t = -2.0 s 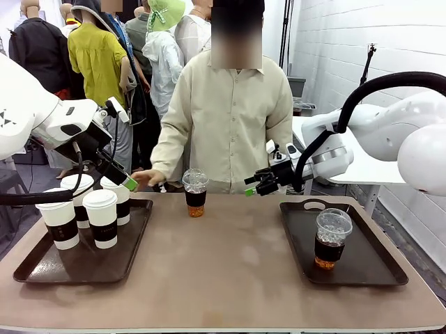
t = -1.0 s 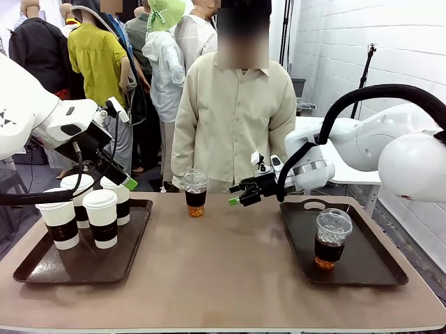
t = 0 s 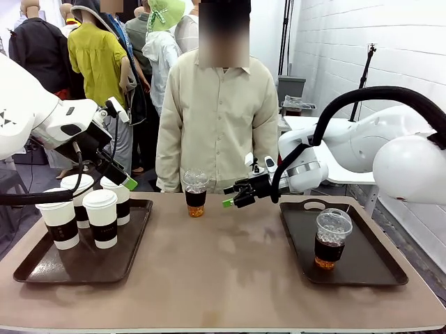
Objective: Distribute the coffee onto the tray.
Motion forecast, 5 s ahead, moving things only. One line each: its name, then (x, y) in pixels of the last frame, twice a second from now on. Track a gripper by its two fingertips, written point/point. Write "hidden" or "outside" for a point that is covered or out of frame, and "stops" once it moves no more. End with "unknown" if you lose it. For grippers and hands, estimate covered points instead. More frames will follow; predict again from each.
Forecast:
clear iced coffee cup with black sleeve: (196, 193) (196, 193) (196, 193) (196, 193) (196, 193) (196, 193) (195, 193) (194, 193) (192, 193) (191, 193) (194, 184)
robot's right gripper: (225, 193)/(224, 204) (216, 192)/(214, 202) (213, 190)/(209, 199) (208, 191)/(204, 200) (207, 190)/(203, 199) (204, 191)/(199, 200) (200, 192)/(196, 201) (197, 193)/(192, 201) (193, 194)/(190, 201) (192, 195)/(189, 201) (194, 184)/(191, 190)

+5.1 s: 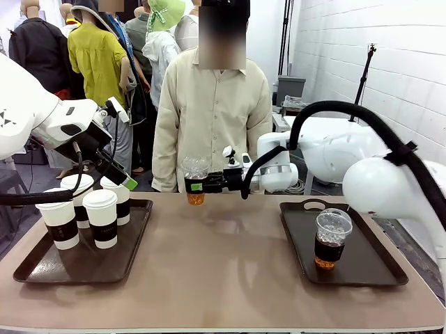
clear iced coffee cup with black sleeve: (195, 180) (224, 172) (244, 174) (257, 173) (268, 173) (285, 175) (302, 189) (305, 198) (303, 203) stops
robot's right gripper: (196, 180)/(194, 186) (225, 172)/(225, 177) (244, 176)/(245, 181) (245, 178)/(246, 182) (264, 176)/(265, 180) (284, 179)/(284, 183) (298, 190)/(300, 196) (300, 200)/(303, 208) (299, 205)/(301, 212) (300, 205)/(302, 213) (304, 205)/(307, 214)

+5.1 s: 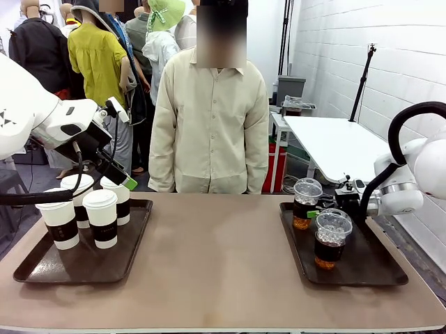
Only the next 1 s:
robot's right gripper: (306, 205)/(309, 214) (320, 207)/(322, 216) (323, 208)/(324, 217)

